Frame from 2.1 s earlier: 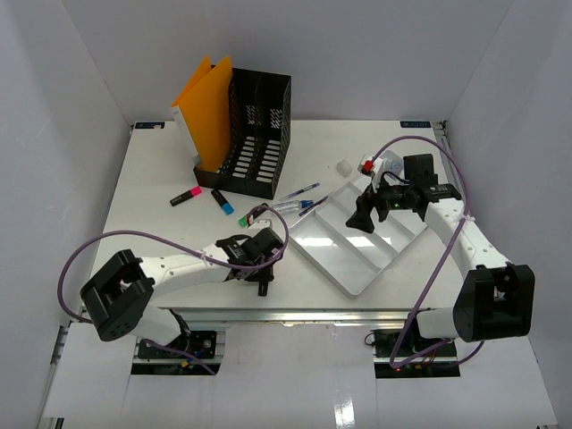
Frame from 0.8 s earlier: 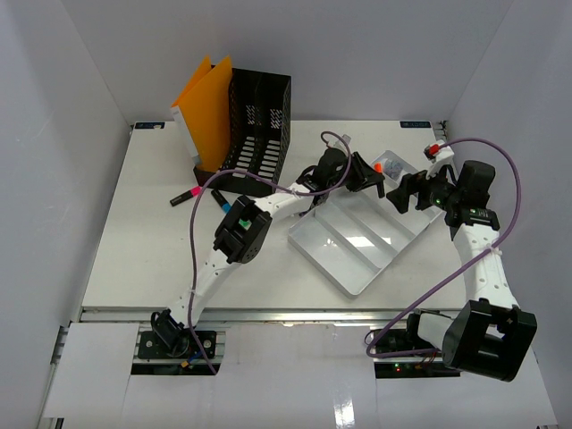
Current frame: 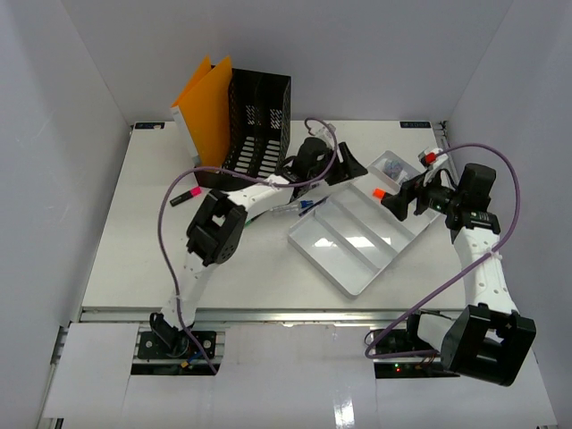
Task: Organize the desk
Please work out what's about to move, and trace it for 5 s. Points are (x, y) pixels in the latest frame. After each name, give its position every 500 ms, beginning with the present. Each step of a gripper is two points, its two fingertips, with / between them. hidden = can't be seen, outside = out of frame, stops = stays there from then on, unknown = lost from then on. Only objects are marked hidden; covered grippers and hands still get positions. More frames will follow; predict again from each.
green highlighter: (253, 214) (253, 214) (253, 214) (253, 214) (254, 216) (258, 223) (263, 229) (269, 214) (375, 205) (387, 196) (383, 197)
robot's left gripper: (353, 174)/(367, 169) (249, 171)/(270, 177) (176, 202)/(203, 201) (153, 206)/(181, 201) (154, 206)/(182, 201) (154, 206)/(182, 201) (155, 205)/(183, 201) (158, 205)/(187, 201) (192, 208)/(219, 210) (226, 225)/(245, 220) (224, 216)/(240, 206)
robot's right gripper: (382, 200)/(402, 184) (355, 229)/(362, 204) (277, 223)/(263, 198) (256, 232)/(244, 210) (251, 225)/(245, 210) (253, 229)/(250, 220) (259, 237)/(257, 229) (261, 223)/(261, 216) (364, 196)/(369, 191) (380, 193)/(392, 184) (369, 189)/(383, 176)

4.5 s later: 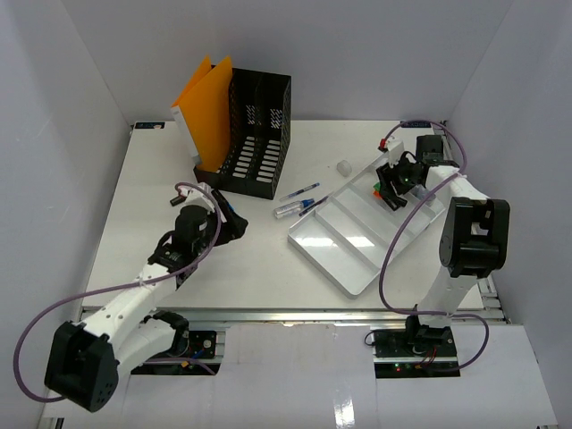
blue highlighter: (223, 202) (223, 202) (223, 202) (225, 205) (238, 218) (266, 227) (287, 227) (290, 223) (326, 198) (380, 197) (393, 202)
robot's left gripper: (226, 227)/(246, 221) (224, 215)/(239, 205) (218, 213)/(232, 205) (220, 211)/(228, 206) (228, 227)/(235, 224) (264, 241)/(268, 240) (286, 232)/(290, 233) (287, 230)/(295, 231) (276, 210)/(293, 216) (210, 197)/(237, 200) (185, 186)/(212, 193)
robot's right gripper: (380, 193)/(392, 184) (368, 193)/(382, 179) (360, 209)/(372, 195) (359, 211)/(371, 196) (358, 213)/(368, 197) (319, 220)/(328, 213) (287, 214)/(295, 216) (284, 215)/(286, 216) (320, 192)/(323, 191) (381, 192)/(384, 190) (372, 204)/(392, 190)

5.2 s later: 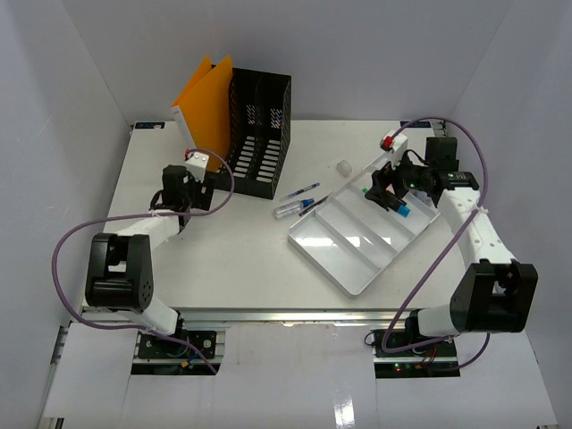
pink highlighter: hidden (186, 196) (190, 196) (197, 199) (229, 211) hidden hidden hidden hidden hidden (392, 194)
robot's left gripper: (178, 187)/(204, 194) (177, 193)/(197, 203) (183, 190)/(198, 199) (191, 202)/(198, 204) (228, 210)/(234, 213) (283, 225)/(287, 229) (299, 209)/(303, 213) (298, 204)/(310, 217) (278, 186)/(297, 204) (236, 201)/(262, 219) (230, 201)/(256, 219)
robot's right gripper: (365, 195)/(382, 177) (359, 207)/(372, 189) (363, 205)/(376, 188) (362, 206)/(375, 188) (351, 221)/(362, 203) (304, 201)/(312, 200) (295, 204)/(302, 206) (297, 202)/(300, 203) (338, 179)/(343, 177) (394, 185)/(399, 182) (383, 194)/(403, 177)

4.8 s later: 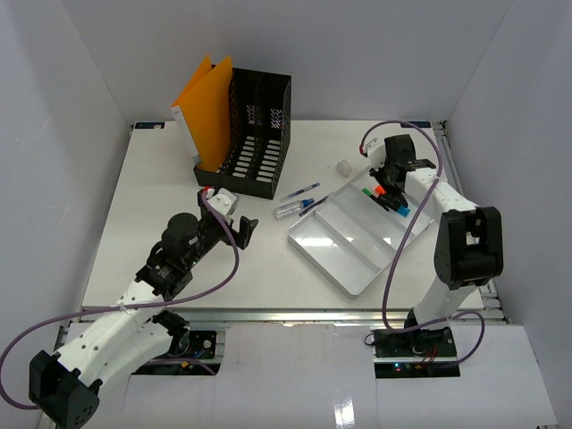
orange highlighter: (390, 198) (390, 197) (391, 197) (392, 197) (394, 197) (401, 201) (403, 202) (402, 201) hidden hidden hidden
green highlighter: (376, 199) (377, 200) (378, 200) (378, 200) (378, 200) (385, 206) (387, 208) (387, 208) (387, 208) hidden hidden
blue highlighter: (396, 205) (396, 205) (396, 205) (396, 205) (396, 205) (403, 211) (406, 214) (406, 214) hidden hidden hidden
pink highlighter: (392, 194) (393, 195) (393, 195) (393, 196) (393, 196) (401, 202) (403, 204) (402, 203) hidden hidden hidden
white compartment tray: (369, 222) (369, 222) (369, 222) (369, 222) (369, 222) (378, 231) (382, 234) stops
robot's right gripper: (391, 192)/(399, 186) (358, 181)/(376, 163) (338, 190)/(348, 177) (354, 195)/(360, 188) (360, 196)/(361, 195) (367, 204)/(367, 204) (365, 207)/(375, 196) (345, 194)/(347, 175) (313, 202)/(306, 183) (294, 216)/(287, 200) (293, 219)/(286, 204)

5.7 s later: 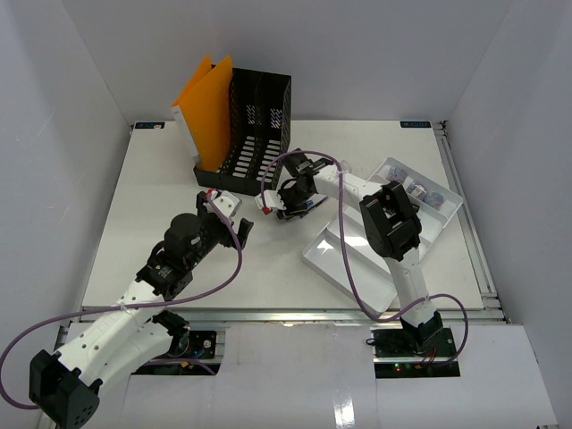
clear bottle with blue cap: (293, 208) (294, 192) (364, 213) (378, 228) (374, 226) stops
dark purple pen: (316, 206) (316, 206) (316, 206) (316, 206) (316, 206) (316, 206) (316, 206) hidden hidden (338, 222) (357, 244)
robot's left gripper: (226, 204)/(252, 221) (225, 203)/(251, 221) (225, 203)/(252, 221) (242, 212)/(265, 232) (302, 196)/(311, 203) (317, 196)/(327, 205) (314, 202)/(318, 205) (311, 205)/(312, 206) (320, 197)/(321, 198) (346, 220)/(346, 220) (363, 233)/(359, 243)
robot's right gripper: (286, 219)/(281, 211) (284, 202)/(281, 191) (362, 210)/(367, 203) (363, 223)/(376, 210) (365, 206)/(376, 190) (368, 209)/(377, 194) (369, 208)/(377, 193) (372, 207)/(381, 192) (378, 205)/(388, 191) (386, 204)/(396, 190) (388, 204)/(398, 190)

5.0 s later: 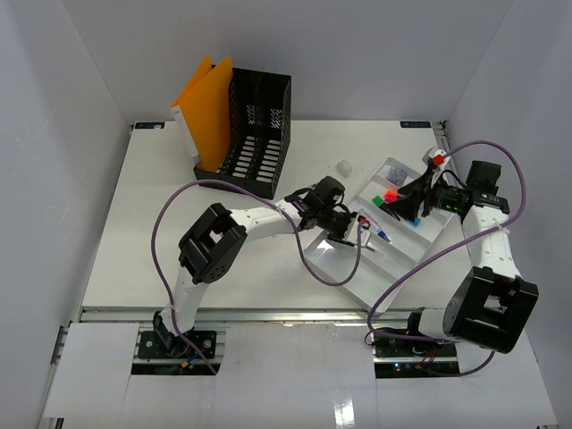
blue and clear pen: (300, 191) (300, 191) (300, 191) (300, 191) (300, 191) (300, 191) (294, 207) (339, 229) (358, 236) (357, 245) (357, 246)
robot's left gripper: (363, 233)/(359, 243) (350, 222)/(347, 232) (319, 173)/(323, 189) (309, 177)/(316, 188) (305, 186)/(309, 191) (305, 189)/(306, 190) (303, 203)/(304, 205) (348, 228)/(347, 231) (370, 233)/(369, 236) (366, 234)/(361, 251) (322, 208)/(329, 236)
robot's right gripper: (388, 204)/(398, 190) (388, 205)/(398, 192) (388, 205)/(398, 192) (388, 206)/(398, 193) (388, 206)/(398, 193) (388, 206)/(398, 193) (388, 206)/(398, 193) (388, 206)/(398, 193) (389, 206)/(399, 193) (389, 207)/(399, 194) (373, 209)/(385, 195)

